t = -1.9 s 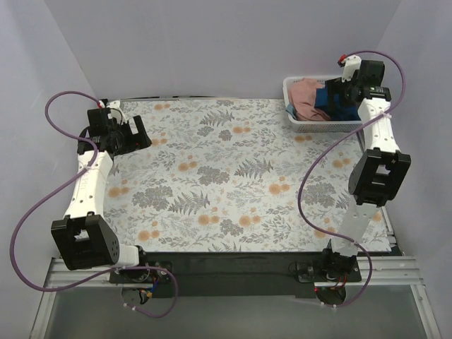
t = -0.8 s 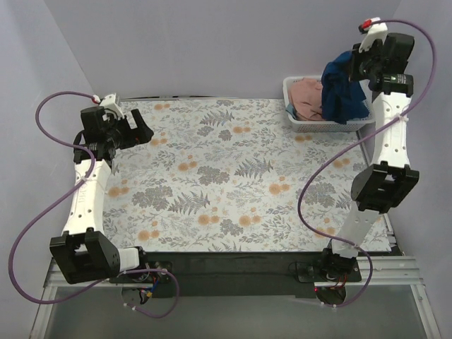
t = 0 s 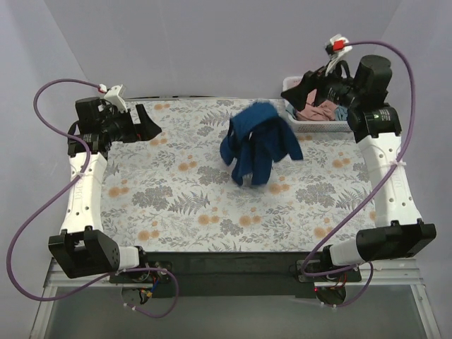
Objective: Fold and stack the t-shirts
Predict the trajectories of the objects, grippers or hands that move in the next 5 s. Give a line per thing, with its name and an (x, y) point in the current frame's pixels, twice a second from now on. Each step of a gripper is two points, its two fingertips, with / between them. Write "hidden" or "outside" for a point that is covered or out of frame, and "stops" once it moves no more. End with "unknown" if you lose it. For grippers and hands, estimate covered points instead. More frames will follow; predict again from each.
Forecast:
dark blue t-shirt: (259, 142) (249, 169) (249, 169) (249, 169) (249, 169) (249, 169) (249, 169) (249, 169) (249, 169) (249, 169) (247, 164)
robot's left gripper: (141, 131)/(162, 129) (204, 157)/(216, 171) (226, 165)/(233, 174) (234, 161)/(241, 174) (279, 175)/(275, 190) (281, 175)/(277, 188) (286, 177)/(283, 188) (290, 174)/(286, 184) (287, 177)/(283, 190) (286, 179)/(284, 185) (276, 150)/(276, 152)
robot's right gripper: (282, 91)/(302, 79) (287, 177)/(303, 169) (293, 186)/(301, 181) (288, 190)/(297, 186) (306, 186)/(316, 186) (308, 186)/(317, 186) stops

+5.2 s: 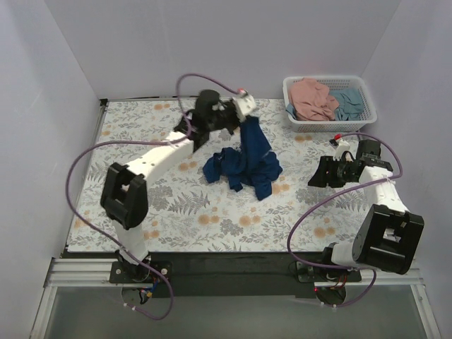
dark blue t-shirt: (246, 162) (212, 158) (189, 156) (189, 156) (201, 139) (218, 183) (214, 190) (214, 190) (214, 190) (212, 177) (189, 121)
robot's left gripper: (251, 118)/(252, 119) (126, 103)/(128, 104) (134, 123)/(135, 123) (136, 126)/(138, 126) (128, 109)/(130, 110) (97, 125)/(99, 125) (117, 152)/(118, 152) (120, 157)/(121, 157) (121, 158)/(122, 158) (114, 145)/(115, 145) (81, 86)/(83, 86)
robot's right gripper: (309, 183)/(319, 183) (284, 174)/(293, 170) (266, 156)/(275, 152) (253, 156)/(261, 153) (271, 137)/(271, 137) (298, 184)/(298, 184) (293, 190)/(299, 177) (248, 184)/(251, 172) (244, 194)/(245, 182) (248, 174)/(248, 174) (285, 87)/(285, 87)

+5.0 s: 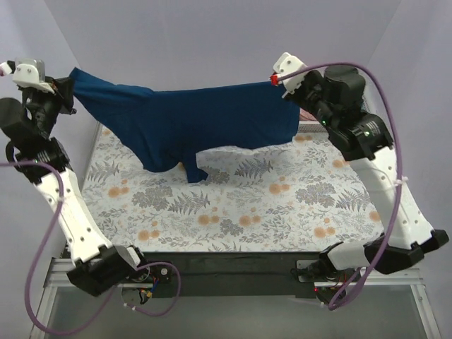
dark blue t-shirt: (189, 121) (184, 119) (199, 157) (209, 177) (208, 172) (208, 174) (208, 174) (192, 157) (192, 157) (192, 157) (194, 153)
robot's left gripper: (69, 77)/(71, 78) outside (52, 71)/(55, 72) (129, 120)/(131, 120) (128, 100)/(144, 100) (134, 143)/(144, 143) (140, 173)/(146, 172) (128, 138)/(136, 137) (130, 162)/(141, 162) (127, 188)/(137, 187) (122, 170)/(132, 169)
robot's right gripper: (299, 78)/(299, 78) (389, 60)/(389, 60) (314, 76)/(314, 76) (277, 117)/(277, 117) (273, 112)/(284, 96) (273, 139)/(281, 125) (280, 177)/(283, 171) (270, 167)/(275, 161) (262, 178)/(266, 173) (273, 191)/(275, 187) (271, 178)/(276, 173)

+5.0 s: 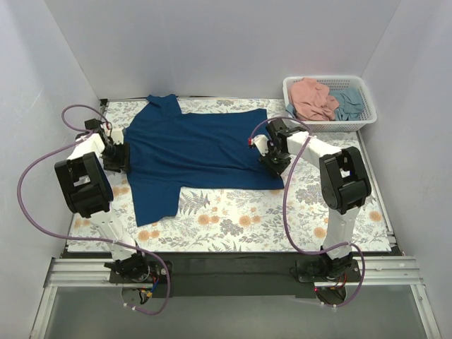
dark blue t-shirt: (194, 153) (194, 153) (195, 154) (198, 157) (198, 159) (200, 166) (200, 167) (196, 174) (197, 179) stops
robot's left gripper: (121, 171)/(132, 170) (128, 172)/(139, 173) (131, 206)/(141, 207) (128, 191)/(137, 193) (140, 191)/(147, 192) (135, 218)/(141, 220) (134, 186)/(142, 188) (135, 207)/(142, 209) (135, 212)/(144, 215) (137, 139)/(148, 140) (142, 123)/(152, 121)
robot's right gripper: (274, 178)/(278, 173) (269, 173)/(273, 168) (275, 191)/(279, 186) (277, 199)/(280, 195) (275, 197)/(278, 193) (277, 206)/(280, 202) (274, 200)/(277, 195) (276, 202)/(279, 197) (277, 211)/(280, 206) (263, 149)/(266, 145) (263, 130)/(270, 124)

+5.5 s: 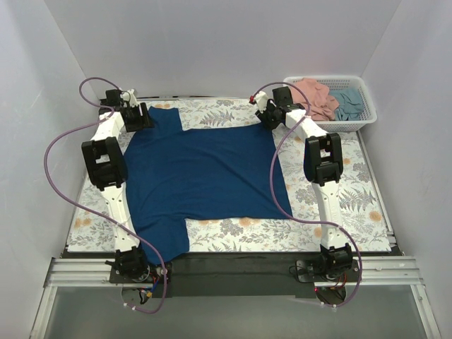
dark blue t-shirt: (197, 179) (198, 178) (198, 178) (198, 178) (198, 178) (198, 182) (198, 187) stops
robot's left gripper: (142, 129)/(154, 126) (140, 127)/(151, 125) (146, 119)/(154, 119) (152, 118)/(153, 118) (147, 111)/(148, 111) (145, 125)/(146, 125) (141, 145)/(142, 145) (144, 173)/(145, 173) (143, 178)/(144, 178) (142, 169)/(147, 171) (150, 148)/(157, 149)
robot's right gripper: (265, 126)/(268, 123) (266, 125)/(266, 125) (266, 125)/(266, 125) (267, 125)/(267, 125) (272, 117)/(272, 117) (276, 128)/(276, 128) (279, 136)/(279, 136) (279, 152)/(279, 152) (280, 155)/(280, 155) (279, 162)/(281, 152) (273, 150)/(276, 143)

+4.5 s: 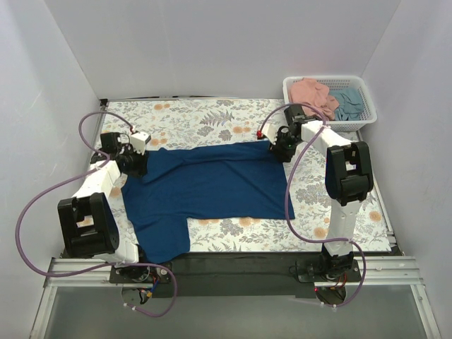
robot's left gripper: (142, 169)/(147, 171) (150, 148)/(157, 149) (154, 154)/(163, 155) (158, 156)/(161, 157) (160, 156)/(161, 157) (169, 187)/(174, 193) (147, 159)/(153, 160) (126, 151)/(135, 149) (132, 153)/(135, 152) (125, 156)/(132, 153) (167, 138)/(176, 143)
robot's right gripper: (279, 161)/(281, 152) (273, 150)/(276, 143) (273, 154)/(276, 147) (273, 155)/(276, 148) (273, 155)/(277, 148) (274, 155)/(277, 149) (273, 153)/(276, 147) (271, 144)/(275, 139) (271, 152)/(275, 147) (272, 155)/(276, 149) (276, 152)/(279, 145)

